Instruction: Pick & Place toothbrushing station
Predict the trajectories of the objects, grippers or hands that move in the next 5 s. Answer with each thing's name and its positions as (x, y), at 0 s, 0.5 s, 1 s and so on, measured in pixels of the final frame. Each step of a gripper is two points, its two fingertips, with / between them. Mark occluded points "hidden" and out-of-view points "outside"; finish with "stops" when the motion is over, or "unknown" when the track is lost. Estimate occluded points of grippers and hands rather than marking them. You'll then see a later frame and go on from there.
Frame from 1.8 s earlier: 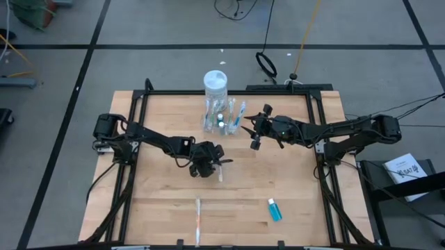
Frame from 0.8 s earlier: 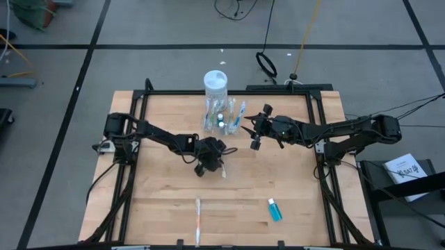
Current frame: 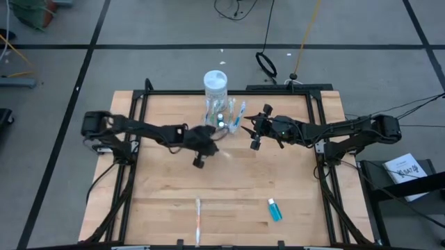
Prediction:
white toothbrush: (218, 145) (215, 123) (214, 111) (215, 113) stops
robot's left gripper: (218, 151)/(218, 151) (217, 116)/(217, 116) (214, 108)/(214, 109) (216, 110)/(216, 110) (213, 110)/(214, 111) (204, 109)/(205, 110) (206, 112)/(206, 113) (206, 112)/(207, 114) (204, 112)/(208, 117) (200, 112)/(205, 120) (206, 134)/(207, 142)

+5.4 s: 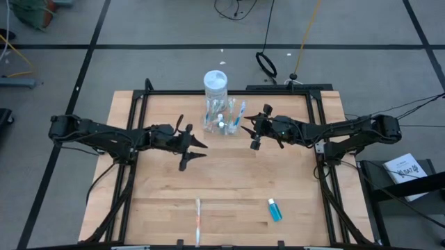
robot's right gripper: (241, 125)/(244, 118) (241, 125)/(244, 118) (239, 141)/(241, 134) (249, 173)/(248, 167) (265, 169)/(263, 163) (274, 169)/(277, 166) (258, 193)/(261, 193) (264, 200)/(263, 197) (251, 189)/(254, 187) (256, 194)/(259, 192) (279, 202)/(285, 200)

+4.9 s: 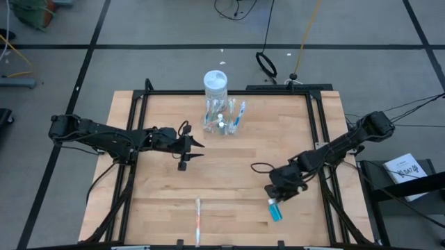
small teal bottle with white cap: (275, 210) (275, 210) (276, 212) (271, 207) (245, 180) (233, 133) (223, 121) stops
robot's right gripper: (277, 204)/(282, 203) (274, 201)/(279, 199) (270, 205)/(275, 202) (270, 203)/(272, 201) (236, 175)/(238, 173) (228, 125)/(229, 121) (219, 120)/(220, 116) (220, 112)/(222, 109) stops

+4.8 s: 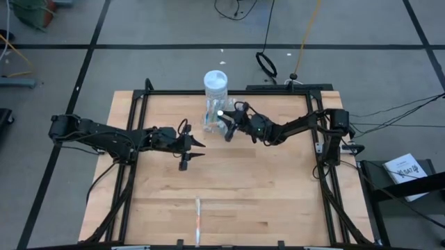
robot's left gripper: (205, 147)/(205, 154) (205, 147)/(205, 154) (205, 147)/(205, 154) (205, 147)/(205, 154) (205, 147)/(205, 154) (205, 147)/(205, 154) (205, 147)/(205, 154) (205, 147)/(205, 154) (201, 155)/(200, 162) (196, 178)/(191, 185) (202, 197)/(197, 202)
robot's right gripper: (219, 115)/(221, 112) (220, 112)/(223, 109) (221, 112)/(223, 109) (224, 114)/(226, 110) (223, 115)/(225, 111) (220, 119)/(222, 115) (220, 119)/(222, 114) (219, 118)/(221, 111) (218, 123)/(221, 116) (222, 139)/(223, 131) (223, 146)/(224, 137)

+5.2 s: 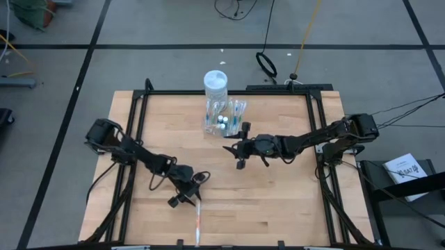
orange and white toothbrush: (198, 222) (199, 223) (214, 203) (227, 171) (230, 150) (233, 148) (234, 148) (234, 145) (234, 142) (234, 135) (231, 123)
robot's left gripper: (200, 201)/(195, 206) (202, 202)/(197, 207) (204, 198)/(203, 200) (214, 164)/(214, 165) (218, 144)/(218, 144) (223, 143)/(222, 143) (223, 145)/(222, 146) (223, 145)/(222, 146) (223, 142)/(222, 146) (225, 141)/(225, 149) (225, 141)/(226, 149)
robot's right gripper: (223, 146)/(224, 137) (223, 146)/(224, 138) (223, 146)/(224, 138) (225, 145)/(226, 137) (229, 143)/(229, 136) (227, 150)/(226, 144) (226, 148)/(226, 146) (226, 146)/(226, 146) (227, 138)/(227, 138) (231, 136)/(231, 135) (234, 120)/(234, 119)

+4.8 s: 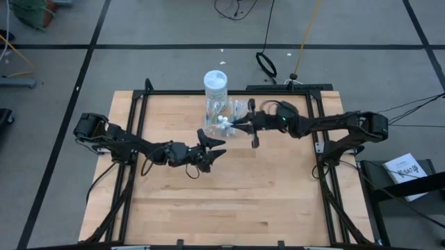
white toothbrush: (213, 117) (213, 117) (213, 116) (221, 116) (224, 117) stops
small teal bottle with white cap: (225, 124) (225, 124) (225, 122) (234, 122) (236, 122) stops
orange and white toothbrush: (232, 127) (229, 116) (229, 112) (240, 111) (244, 111) stops
clear plastic toothbrush holder: (222, 125) (222, 125) (222, 124) (231, 124) (234, 124) stops
robot's left gripper: (226, 142)/(226, 150) (225, 141)/(226, 149) (225, 142)/(225, 149) (225, 142)/(225, 149) (225, 142)/(225, 149) (225, 142)/(225, 149) (225, 141)/(225, 149) (211, 139)/(212, 150) (178, 130)/(179, 141) (171, 145)/(169, 156) (172, 149)/(170, 160)
robot's right gripper: (230, 124)/(230, 124) (228, 114)/(228, 114) (227, 108)/(227, 108) (238, 108)/(239, 108) (243, 107)/(244, 106) (242, 110)/(243, 110) (240, 114)/(244, 111) (251, 121)/(255, 116) (267, 138)/(267, 137) (279, 147)/(279, 147) (278, 148)/(278, 148)

